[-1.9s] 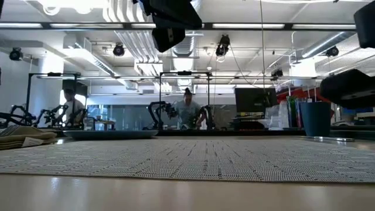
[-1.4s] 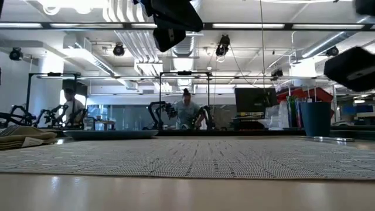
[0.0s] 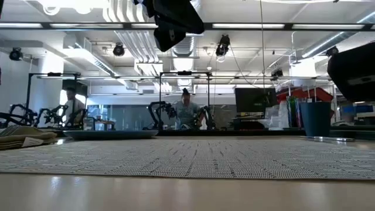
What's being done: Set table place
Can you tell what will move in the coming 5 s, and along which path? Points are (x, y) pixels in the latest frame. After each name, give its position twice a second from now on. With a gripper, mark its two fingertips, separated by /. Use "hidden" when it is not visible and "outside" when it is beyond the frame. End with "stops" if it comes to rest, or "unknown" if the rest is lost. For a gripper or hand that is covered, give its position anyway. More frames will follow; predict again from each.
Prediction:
silver spoon: hidden hidden hidden hidden hidden (328, 75) (334, 94) (344, 111) (344, 122) (339, 137) (336, 145)
left gripper: (200, 33)/(203, 30) (200, 34)/(204, 32) (200, 36)/(204, 33) (201, 35)/(205, 33) (201, 34)/(205, 32) (176, 63)/(180, 61) (146, 97)/(149, 96) (134, 110)/(137, 109) stops
right gripper: outside outside outside outside outside (258, 97)/(262, 98) (271, 123)/(276, 123) (287, 142)/(292, 141) (294, 144)/(301, 140) (298, 144)/(309, 139) (293, 135)/(304, 130)

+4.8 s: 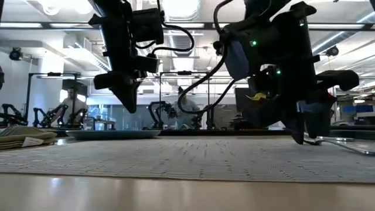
silver table knife: (328, 139) (328, 139) (328, 139) (328, 139) (328, 139) (325, 139) (313, 138) (285, 138) (276, 138) stops
grey woven placemat: (200, 157) (202, 159) (204, 160) (204, 160) (204, 160) (204, 160) (204, 160) (204, 160) (204, 161) (206, 164) (206, 164)
left gripper: (131, 113)/(135, 111) (135, 112)/(139, 111) (138, 112)/(142, 111) (136, 118)/(140, 117) (139, 117)/(143, 116) (141, 117)/(145, 115) (141, 117)/(145, 116) (146, 115)/(150, 114) (149, 115)/(153, 113) (155, 114)/(158, 113) (183, 122)/(186, 120)
right gripper: (300, 144)/(313, 138) (282, 122)/(290, 119) (274, 105)/(278, 104) (305, 109)/(309, 108) (330, 119)/(334, 117) (332, 129)/(336, 128) (316, 137)/(320, 137) (287, 137)/(290, 137) (277, 137)/(281, 137) (277, 136)/(280, 135) (275, 135)/(279, 134)

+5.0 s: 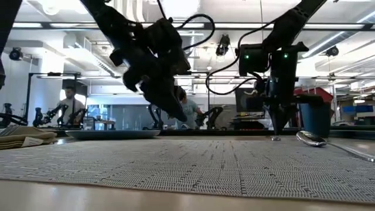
silver table knife: (275, 138) (275, 138) (275, 138) (272, 139) (256, 140) (253, 140) (251, 140) (245, 141) (237, 143) stops
silver spoon: (335, 147) (335, 147) (335, 147) (335, 150) (333, 162) stops
grey woven placemat: (206, 164) (206, 164) (206, 164) (208, 166) (213, 171) stops
left gripper: (183, 122)/(186, 120) (180, 134)/(183, 131) (177, 143)/(181, 141) stops
right gripper: (275, 135)/(279, 134) (272, 135)/(276, 134) (270, 136)/(273, 135) (268, 133)/(272, 132) (259, 111)/(263, 111) (254, 120)/(259, 120) (250, 129)/(255, 128) (235, 130)/(240, 130) (213, 126)/(217, 127) (245, 132)/(249, 132) (257, 132)/(260, 132)

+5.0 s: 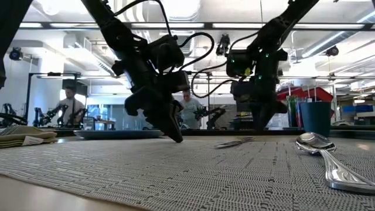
silver table knife: (235, 143) (235, 143) (235, 143) (235, 143) (230, 144) (217, 147) (211, 149) (211, 149) (212, 149) (216, 149) (226, 149)
silver spoon: (333, 162) (333, 162) (333, 162) (333, 162) (333, 162) (333, 162) (333, 162) (333, 162) (334, 162) (340, 162) (343, 155)
left gripper: (178, 142)/(182, 140) (178, 142)/(182, 140) (178, 142)/(182, 140) (178, 142)/(182, 140) (178, 142)/(182, 140) (178, 142)/(182, 140) (179, 140)/(183, 138) (171, 132)/(175, 130) (124, 141)/(129, 141) (137, 143)/(142, 143) (143, 142)/(148, 141)
right gripper: (257, 132)/(260, 132) (253, 135)/(257, 135) (252, 136)/(255, 136) (252, 138)/(256, 137) (250, 138)/(254, 138) (241, 136)/(244, 135) (236, 132)/(240, 131) (240, 132)/(244, 132) (257, 133)/(262, 133) (281, 144)/(287, 144) (281, 145)/(289, 145)

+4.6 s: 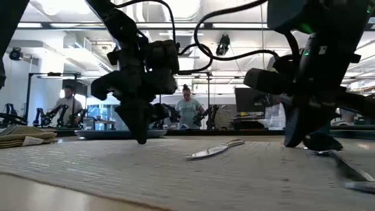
silver table knife: (217, 149) (228, 149) (241, 149) (254, 147) (254, 147) (250, 147) stops
silver spoon: (341, 162) (344, 154) (346, 146) (346, 144) (345, 144) (340, 144) (337, 144) (335, 144) stops
grey woven placemat: (217, 171) (211, 165) (205, 161) (200, 160) (200, 160) (197, 159) (196, 156) (193, 159) (190, 161) stops
teal plate: (121, 135) (118, 135) (114, 135) (109, 135) (109, 135) (108, 135) (108, 135) (106, 135) stops
left gripper: (140, 144)/(145, 143) (144, 142)/(149, 141) (149, 141)/(155, 139) (158, 141)/(162, 139) (162, 141)/(166, 140) (158, 143)/(162, 142) (160, 143)/(164, 142) (156, 141)/(161, 140) (152, 139)/(157, 138) (169, 138)/(173, 137) (176, 142)/(180, 141)
right gripper: (285, 146)/(292, 147) (280, 145)/(288, 145) (278, 143)/(286, 143) (279, 139)/(284, 139) (264, 134)/(268, 134) (245, 137)/(249, 137) (235, 139)/(240, 141) (232, 139)/(237, 141) (229, 139)/(234, 141) (228, 139)/(233, 141) (221, 138)/(225, 139)

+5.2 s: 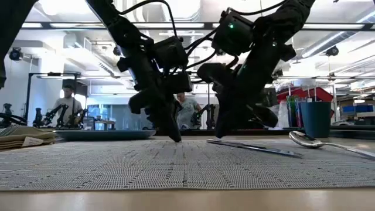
silver table knife: (252, 148) (252, 148) (257, 145) (255, 145) (255, 145) (255, 145) (255, 145) (242, 145) (235, 145) (225, 146) (218, 147)
left gripper: (176, 142)/(180, 141) (176, 142)/(180, 141) (176, 142)/(180, 141) (176, 141)/(180, 140) (188, 120)/(192, 118) (195, 129)/(199, 127) (193, 141)/(197, 139) (178, 142)/(183, 141) (172, 139)/(176, 138) stops
right gripper: (216, 137)/(220, 138) (216, 138)/(220, 139) (197, 131)/(202, 132) (222, 131)/(227, 131) (249, 131)/(255, 131) (263, 134)/(270, 135) (268, 137)/(275, 139) (271, 140)/(279, 143) (271, 142)/(278, 145) (264, 144)/(270, 146) (248, 140)/(254, 142)

